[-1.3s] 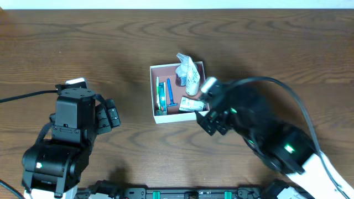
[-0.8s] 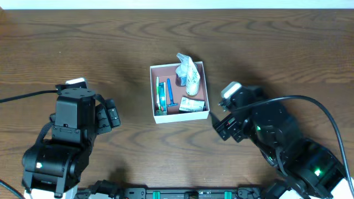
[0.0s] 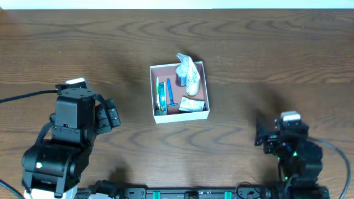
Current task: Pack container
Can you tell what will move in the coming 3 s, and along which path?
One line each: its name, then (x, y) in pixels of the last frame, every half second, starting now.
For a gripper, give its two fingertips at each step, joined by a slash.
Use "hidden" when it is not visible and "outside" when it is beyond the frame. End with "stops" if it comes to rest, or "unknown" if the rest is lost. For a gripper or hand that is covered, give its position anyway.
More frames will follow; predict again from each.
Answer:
robot's left gripper: (74, 109)/(110, 104) (74, 109)/(110, 104) (74, 109)/(110, 104) (66, 117)/(103, 110) (85, 136)/(115, 131) (99, 139)/(126, 136) (99, 138)/(126, 135)
robot's right gripper: (258, 119)/(288, 116) (254, 125)/(282, 122) stops

